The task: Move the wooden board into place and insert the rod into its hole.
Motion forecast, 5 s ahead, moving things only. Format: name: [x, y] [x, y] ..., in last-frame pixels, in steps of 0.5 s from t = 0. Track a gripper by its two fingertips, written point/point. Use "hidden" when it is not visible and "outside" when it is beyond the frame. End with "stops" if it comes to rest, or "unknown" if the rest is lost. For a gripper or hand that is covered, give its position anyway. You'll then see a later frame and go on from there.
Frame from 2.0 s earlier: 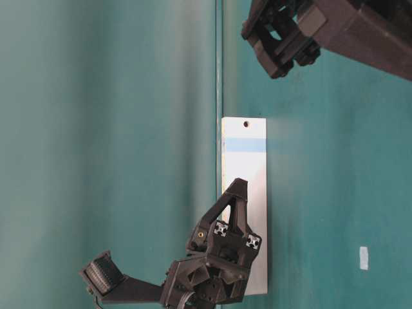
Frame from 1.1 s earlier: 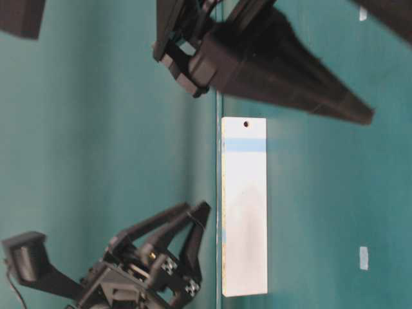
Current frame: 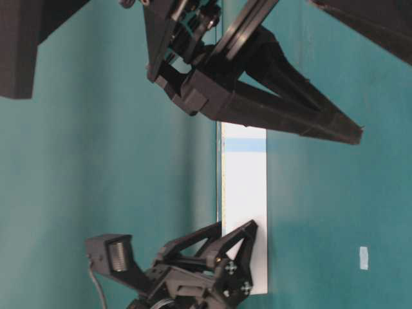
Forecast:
white wooden board with blue tape: [245, 206] [244, 201] [244, 196] [238, 188] [224, 175] [271, 142] [301, 127] [317, 126] [323, 126] [323, 125] [322, 121]
left gripper: [255, 222]/[227, 222] [257, 214]/[235, 215] [260, 206]/[244, 208] [257, 199]/[246, 202] [246, 192]/[235, 196] [296, 159]/[283, 166] [328, 144]/[313, 152] [345, 144]/[328, 151] [352, 144]/[335, 151] [351, 142]/[334, 149] [348, 137]/[332, 145]
right gripper: [360, 136]/[411, 93] [361, 132]/[411, 88] [362, 127]/[411, 83] [362, 125]/[411, 81] [361, 127]/[411, 84] [356, 134]/[411, 90] [353, 137]/[411, 93] stops

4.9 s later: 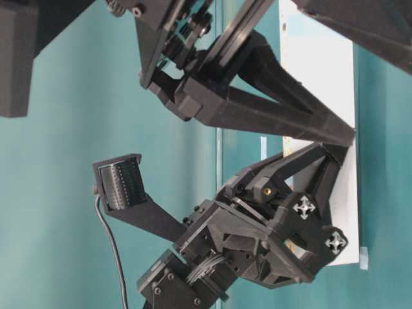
white wooden board with blue tape: [320, 121] [330, 122] [337, 124] stops
left gripper: [346, 137]/[330, 145] [357, 136]/[340, 144] [367, 137]/[345, 145] [374, 146]/[330, 154] [362, 161]/[312, 165] [348, 186]/[305, 184] [343, 216]/[303, 208] [343, 234]/[305, 223] [348, 234]/[308, 223] [349, 235]/[309, 223] [351, 236]/[310, 223]
right gripper: [353, 137]/[411, 93] [353, 137]/[411, 93] [353, 137]/[411, 93] [353, 137]/[411, 93] [345, 141]/[411, 99] outside outside outside outside outside outside

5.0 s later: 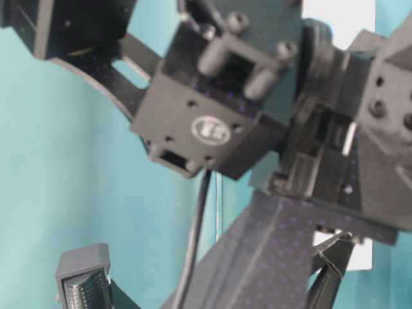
small wooden rod: hidden hidden [404, 250] [319, 171] [241, 106] [217, 80] [233, 28] [258, 14] [280, 29] [296, 31] [300, 31]
left gripper: [351, 236]/[310, 223] [351, 236]/[310, 223] [352, 236]/[310, 223] [352, 236]/[310, 223] [352, 234]/[310, 221] [353, 208]/[311, 201] [354, 193]/[312, 190] [355, 194]/[313, 192] [357, 196]/[314, 194] [357, 196]/[314, 194] [353, 194]/[316, 194]
right gripper: outside outside [389, 247]/[402, 254] [306, 181]/[311, 188] [229, 125]/[226, 131] [203, 97]/[199, 101] [217, 45]/[213, 48] [241, 30]/[236, 33] [265, 44]/[259, 47] [281, 47]/[275, 50] [286, 47]/[280, 51]

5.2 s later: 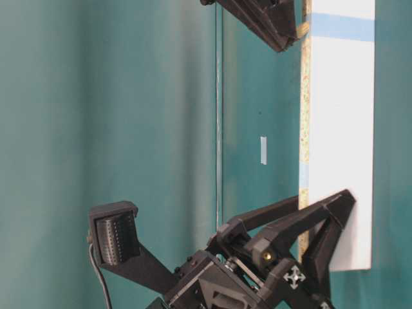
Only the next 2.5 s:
left gripper: [351, 193]/[317, 194] [346, 194]/[330, 196] stops
right gripper: [286, 47]/[280, 51] [284, 44]/[278, 48] [287, 36]/[282, 40] [296, 34]/[290, 38] [302, 32]/[306, 29] [312, 21]/[342, 2]

